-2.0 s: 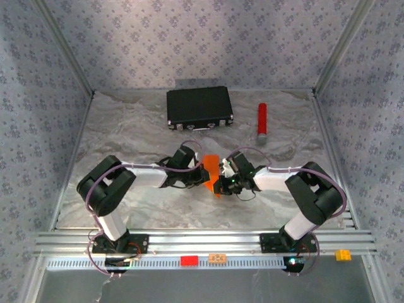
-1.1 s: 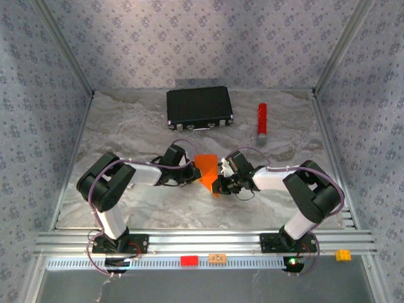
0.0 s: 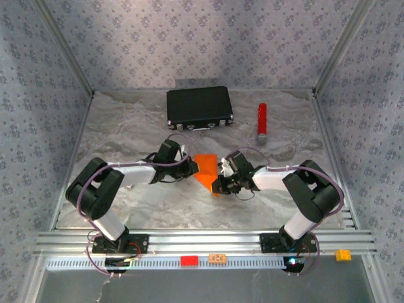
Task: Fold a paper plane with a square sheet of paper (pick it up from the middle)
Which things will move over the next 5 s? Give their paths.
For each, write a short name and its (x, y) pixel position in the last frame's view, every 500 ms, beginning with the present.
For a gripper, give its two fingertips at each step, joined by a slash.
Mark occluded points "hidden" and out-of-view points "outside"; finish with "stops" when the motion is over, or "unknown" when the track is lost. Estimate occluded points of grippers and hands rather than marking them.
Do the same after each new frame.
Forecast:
robot's left gripper: (198, 171)/(199, 170) (203, 176)/(203, 176) (204, 176)/(204, 176) (204, 176)/(204, 176) (204, 176)/(204, 176) (204, 176)/(204, 176) (205, 176)/(205, 176) (206, 177)/(206, 177) (203, 177)/(207, 175) (194, 176)/(198, 174) (188, 170)/(194, 168)
robot's right gripper: (212, 191)/(213, 191) (213, 191)/(213, 191) (205, 184)/(206, 184) (209, 187)/(209, 187) (204, 184)/(204, 184) (215, 192)/(216, 193) (221, 197)/(222, 197) (220, 182)/(224, 183) (222, 177)/(229, 179) (222, 175)/(230, 178) (220, 173)/(226, 175)

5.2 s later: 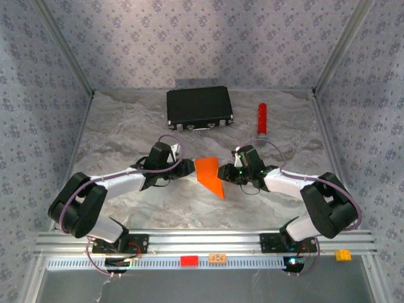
robot's left gripper: (188, 170)/(195, 168) (190, 175)/(197, 172) (192, 175)/(198, 172) (193, 172)/(202, 167) (197, 172)/(205, 166) (204, 166)/(204, 166) (203, 169)/(203, 169) (205, 169)/(208, 167) stops
robot's right gripper: (218, 174)/(224, 176) (219, 178)/(223, 179) (219, 179)/(221, 179) (222, 178)/(222, 178) (222, 177)/(222, 177) (223, 176)/(225, 177) (226, 174)/(236, 175) (216, 192)/(224, 186) (216, 191)/(222, 184) stops

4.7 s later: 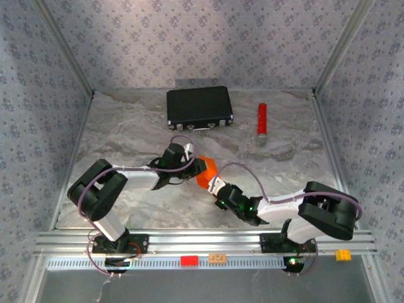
robot's left gripper: (205, 168)/(207, 167) (205, 167)/(207, 167) (205, 167)/(207, 167) (205, 167)/(207, 167) (202, 168)/(206, 165) (194, 163)/(202, 158) (193, 165)/(200, 161) (200, 167)/(201, 167) (205, 171)/(206, 171) stops
robot's right gripper: (217, 189)/(220, 185) (217, 189)/(220, 185) (216, 189)/(220, 185) (217, 188)/(219, 185) (219, 186)/(219, 185) (217, 185)/(218, 185) (215, 187)/(215, 187) (211, 186)/(211, 186) stops

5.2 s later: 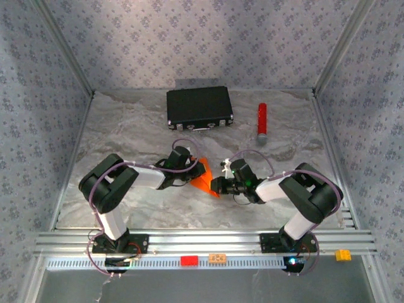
robot's right gripper: (209, 186)/(210, 186) (210, 186)/(210, 186) (209, 185)/(209, 186) (209, 185)/(209, 185) (209, 185)/(209, 185) (209, 185)/(209, 185) (208, 184)/(210, 185) (211, 188)/(212, 189) (212, 190)/(214, 191) (214, 192)/(215, 193) (215, 194)/(216, 194)

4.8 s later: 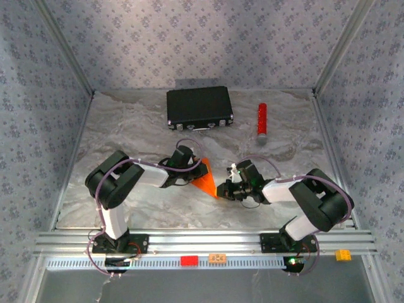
robot's right gripper: (215, 194)/(216, 194) (216, 195)/(217, 195) (218, 196)/(219, 197) (220, 198)/(221, 198) (224, 198)/(226, 199) (211, 187)/(211, 187) (208, 190)/(209, 190) (210, 191)/(211, 191) (216, 197)/(217, 197) (222, 198)/(222, 198) (210, 185)/(210, 185)

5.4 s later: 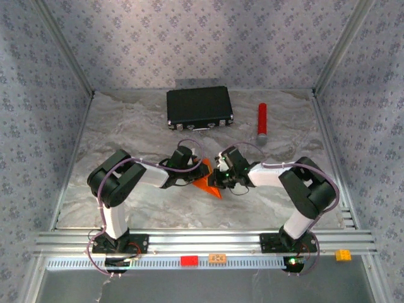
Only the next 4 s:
robot's left gripper: (209, 172)/(209, 172) (208, 171)/(209, 171) (210, 176)/(210, 176) (208, 175)/(208, 175) (203, 170)/(203, 170) (194, 162)/(194, 162) (189, 160)/(189, 160) (199, 160)/(200, 160) (203, 168)/(203, 168)

